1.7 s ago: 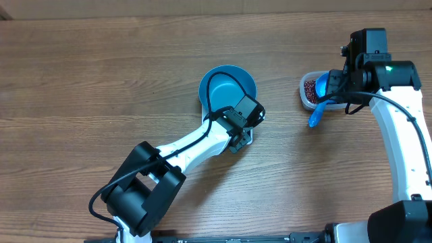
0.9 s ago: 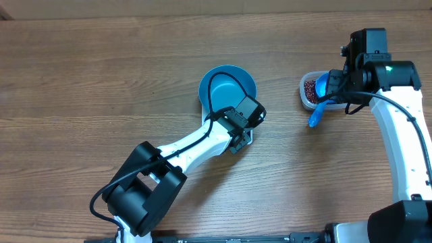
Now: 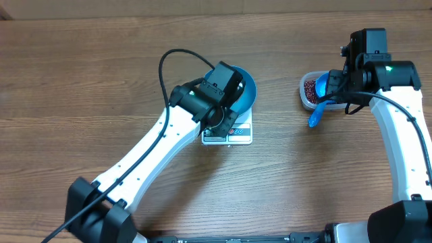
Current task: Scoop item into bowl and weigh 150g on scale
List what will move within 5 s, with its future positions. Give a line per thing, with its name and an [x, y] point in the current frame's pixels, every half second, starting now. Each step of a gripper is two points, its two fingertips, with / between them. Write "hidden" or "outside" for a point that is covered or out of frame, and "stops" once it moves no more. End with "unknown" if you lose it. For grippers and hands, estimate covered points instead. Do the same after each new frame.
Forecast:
robot's left gripper: [220, 119]/[220, 119] [215, 116]/[215, 116] [132, 49]/[141, 47] [84, 66]/[118, 53] [92, 70]/[125, 57] stops
robot's right gripper: [329, 91]/[344, 93] [325, 85]/[347, 89] [322, 93]/[350, 101] [325, 111]/[349, 126] [308, 113]/[321, 120] [309, 111]/[318, 115] [313, 110]/[316, 111] [330, 97]/[331, 98] [306, 102]/[328, 117] [297, 104]/[309, 114] [300, 116]/[301, 117]

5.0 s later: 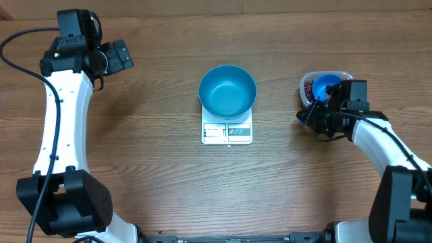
blue measuring scoop: [325, 93] [336, 90] [347, 80] [349, 69] [341, 68] hidden hidden hidden hidden hidden [331, 92]
robot's right gripper: [300, 116]/[301, 117] [323, 115]/[324, 116] [332, 114]/[332, 114] [356, 96]/[356, 96] [350, 96]/[350, 96] [356, 104]/[356, 104] [354, 109]/[354, 109] [348, 118]/[348, 118] [337, 120]/[337, 120] [329, 126]/[329, 126] [328, 126]/[328, 126]

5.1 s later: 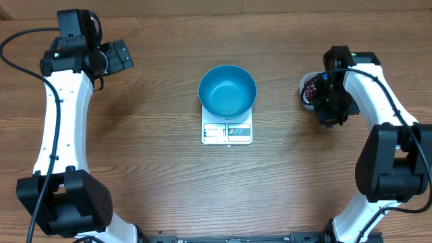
robot's right gripper: [328, 125]/[328, 125] [320, 118]/[339, 115] [363, 74]/[395, 80] [336, 117]/[345, 119] [320, 120]/[329, 121] [327, 118]/[334, 119] [330, 120]/[330, 120] [328, 119]/[332, 119] [326, 117]/[332, 117] [324, 117]/[328, 118] [326, 117]/[326, 117]

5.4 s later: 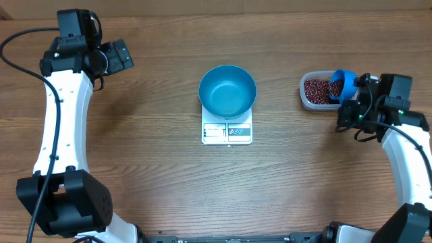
blue measuring scoop: [344, 90] [340, 88] [339, 76] hidden hidden hidden [326, 92] stops
robot's right gripper: [341, 111]/[341, 111] [343, 111]/[343, 111] [347, 99]/[347, 99] [345, 105]/[345, 105] [340, 114]/[340, 114] [331, 116]/[331, 116] [325, 116]/[325, 116] [318, 115]/[318, 115] [320, 110]/[320, 110] [327, 109]/[327, 109] [328, 106]/[328, 106]

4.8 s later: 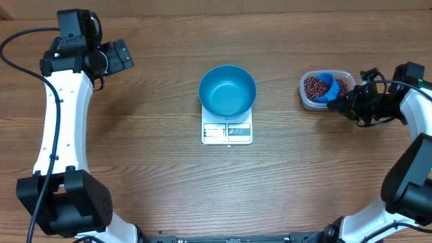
blue measuring scoop: [329, 91] [329, 91] [335, 91] [340, 89] [341, 85] [341, 82] [336, 76] [321, 67] [287, 65] [243, 72] [234, 74]
robot's right gripper: [329, 105]/[329, 105] [328, 105]/[328, 105] [342, 104]/[342, 104] [347, 102]/[347, 102] [349, 101]/[349, 101] [349, 98]/[349, 98] [350, 92]/[350, 92] [341, 84]/[341, 84] [301, 83]/[301, 83] [257, 88]/[257, 88] [251, 89]/[251, 89]

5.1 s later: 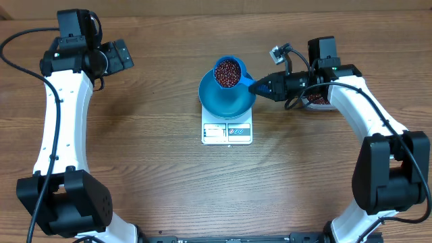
blue measuring scoop: [234, 74] [240, 77] [232, 83] [234, 79] [238, 73] [232, 71] [229, 71] [237, 64] [280, 64] [323, 72] hidden
robot's right gripper: [251, 89]/[251, 89] [256, 92]/[256, 92] [244, 100]/[244, 100] [245, 88]/[245, 88] [254, 86]/[254, 86] [252, 87]/[252, 87] [251, 88]/[251, 88] [246, 83]/[246, 83] [300, 78]/[300, 78] [338, 92]/[338, 92] [343, 101]/[343, 101]

